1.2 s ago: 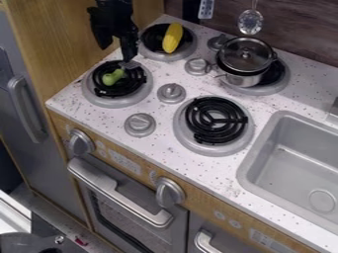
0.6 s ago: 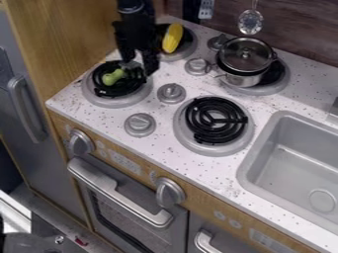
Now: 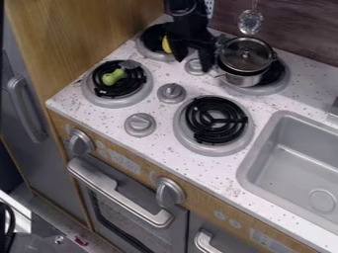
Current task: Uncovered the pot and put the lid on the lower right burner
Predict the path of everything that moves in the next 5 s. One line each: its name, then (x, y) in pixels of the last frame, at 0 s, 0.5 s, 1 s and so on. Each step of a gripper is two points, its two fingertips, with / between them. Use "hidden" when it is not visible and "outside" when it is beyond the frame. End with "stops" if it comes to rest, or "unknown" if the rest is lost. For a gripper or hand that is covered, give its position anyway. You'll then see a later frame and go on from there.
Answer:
round metal pot lid: (246, 54) (246, 54) (246, 54) (248, 54) (251, 52) (239, 52) (227, 51) (215, 51) (212, 75) (212, 105) (214, 123)
black robot gripper: (180, 61)/(206, 72) (201, 56)/(228, 67) (222, 51)/(250, 62) (236, 49)/(257, 58) (246, 50)/(255, 53) (233, 49)/(243, 52) (221, 48)/(230, 51) (209, 47)/(218, 50) (206, 71)/(216, 74) (206, 101)/(215, 105) (208, 119)/(219, 124)

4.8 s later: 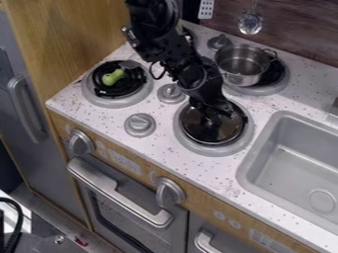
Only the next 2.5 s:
black robot gripper: (205, 119)/(215, 123) (198, 104)/(218, 114) (187, 84)/(215, 100) (184, 75)/(212, 92) (183, 73)/(210, 90) (183, 73)/(210, 90)

